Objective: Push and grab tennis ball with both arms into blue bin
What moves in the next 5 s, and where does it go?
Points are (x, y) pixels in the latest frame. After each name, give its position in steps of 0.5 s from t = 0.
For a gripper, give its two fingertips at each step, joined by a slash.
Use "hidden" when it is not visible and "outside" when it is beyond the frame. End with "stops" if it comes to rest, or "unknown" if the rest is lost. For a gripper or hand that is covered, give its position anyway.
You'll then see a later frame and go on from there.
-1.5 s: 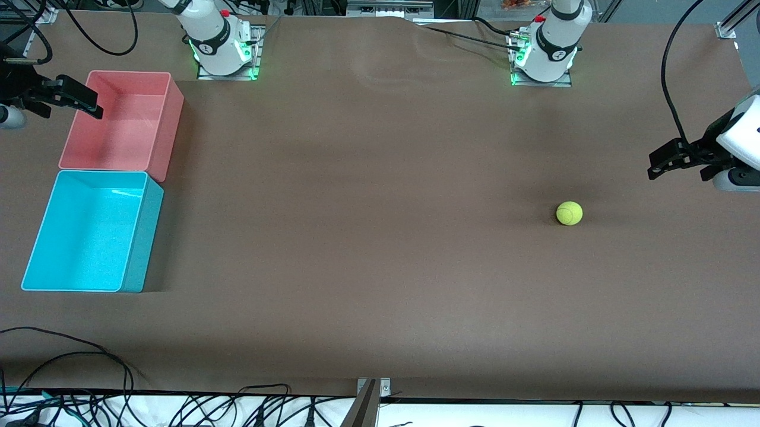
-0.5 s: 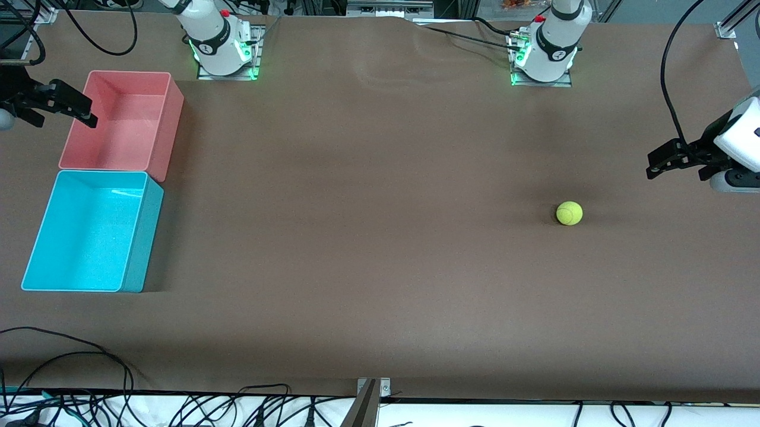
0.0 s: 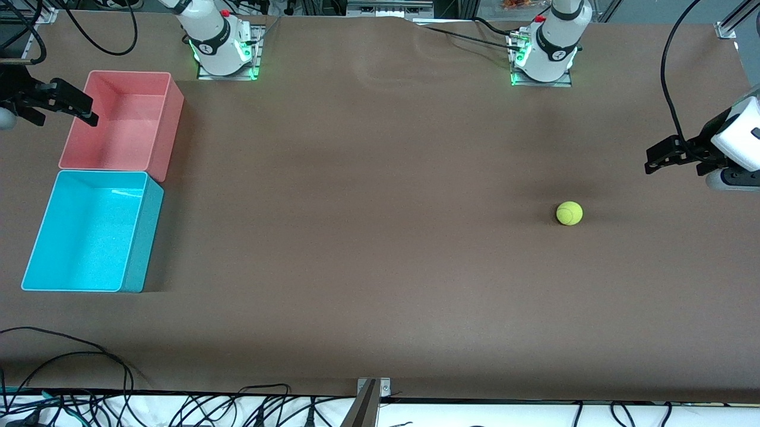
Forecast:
robot's left gripper: (648, 169)/(696, 171) (648, 168)/(695, 170) (647, 167)/(695, 169) (647, 167)/(695, 169) (647, 167)/(695, 169) (647, 167)/(695, 169) (647, 167)/(695, 169) (647, 168)/(694, 170) (649, 173)/(680, 173) (659, 176)/(659, 176) (655, 181)/(655, 181)
robot's right gripper: (45, 121)/(94, 122) (53, 123)/(101, 124) (63, 127)/(112, 126) (66, 127)/(114, 126) stops

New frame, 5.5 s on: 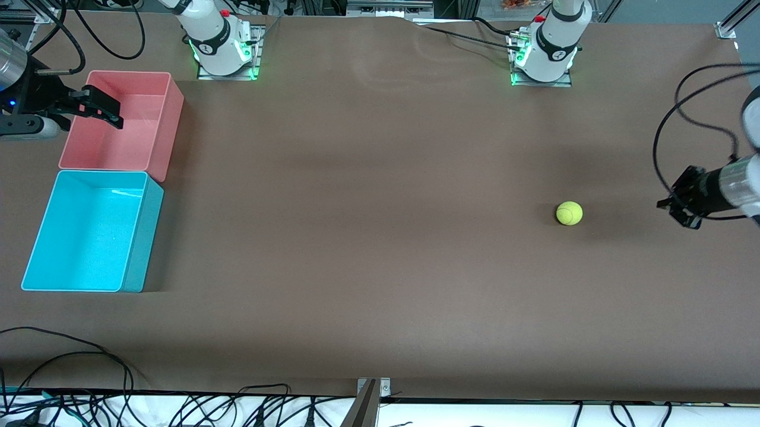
yellow tennis ball: (569, 213) (569, 213) (569, 213) (569, 213) (558, 214) (496, 217) (410, 219) (343, 220) (329, 221) (358, 223) (375, 227)
robot's left gripper: (658, 206)/(658, 206) (616, 217)/(616, 217) (593, 214)/(593, 214) (608, 211)/(608, 211) (601, 211)/(601, 211) (560, 207)/(560, 207) (606, 216)/(606, 215) (635, 226)/(635, 225) (663, 210)/(664, 210) (664, 198)/(688, 194) (668, 198)/(716, 192)
robot's right gripper: (71, 127)/(120, 125) (80, 129)/(128, 126) (132, 173)/(174, 168) (174, 194)/(211, 190) (204, 207)/(239, 202) (223, 213)/(255, 208) (238, 218)/(268, 213) (258, 219)/(288, 215) (268, 221)/(297, 218) (281, 221)/(312, 219) (337, 209)/(368, 203)

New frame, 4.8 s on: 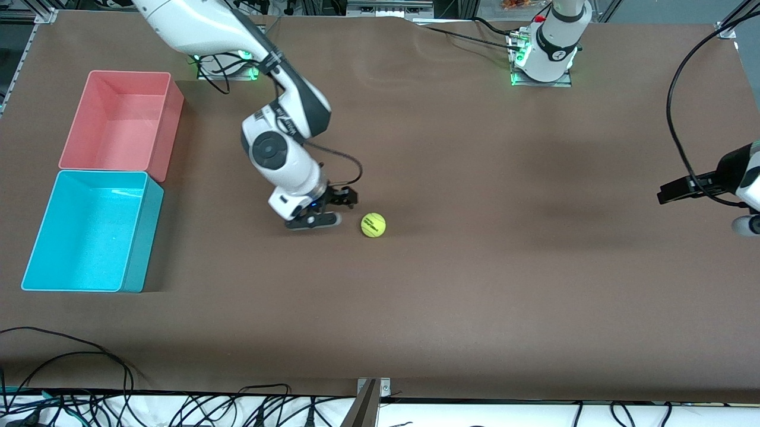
yellow tennis ball: (373, 224) (379, 231) (380, 232) (380, 232) (377, 234) hidden (316, 219) (251, 207) (168, 192) (113, 193) (107, 201)
robot's left gripper: (661, 198)/(703, 192) (666, 198)/(714, 193) (667, 198)/(715, 193) (669, 198)/(717, 193) (669, 198)/(717, 193) (670, 197)/(718, 192) (669, 191)/(718, 186) (665, 180)/(714, 175) (673, 179)/(723, 173) (665, 177)/(715, 172) (661, 177)/(710, 172)
robot's right gripper: (319, 210)/(350, 206) (353, 218)/(383, 208) (359, 232)/(389, 221) (363, 238)/(392, 226) (368, 240)/(388, 232) (349, 236)/(371, 228) (315, 225)/(338, 217) (238, 209)/(266, 202) (146, 189)/(176, 186) (100, 194)/(129, 193) (90, 203)/(115, 201)

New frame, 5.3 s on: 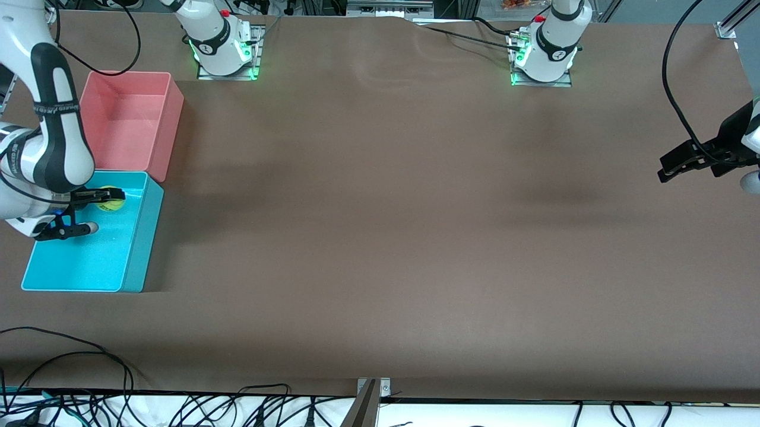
yellow tennis ball: (110, 198) (117, 199) (123, 200) (129, 200) stops
robot's right gripper: (99, 199)/(121, 196) (112, 196)/(131, 193) (106, 198)/(134, 194) (88, 202)/(118, 197) (61, 189)/(97, 182) (59, 166)/(105, 161) (64, 139)/(112, 141) (54, 134)/(101, 137) (55, 132)/(101, 135) (53, 150)/(100, 152) (57, 150)/(103, 152)

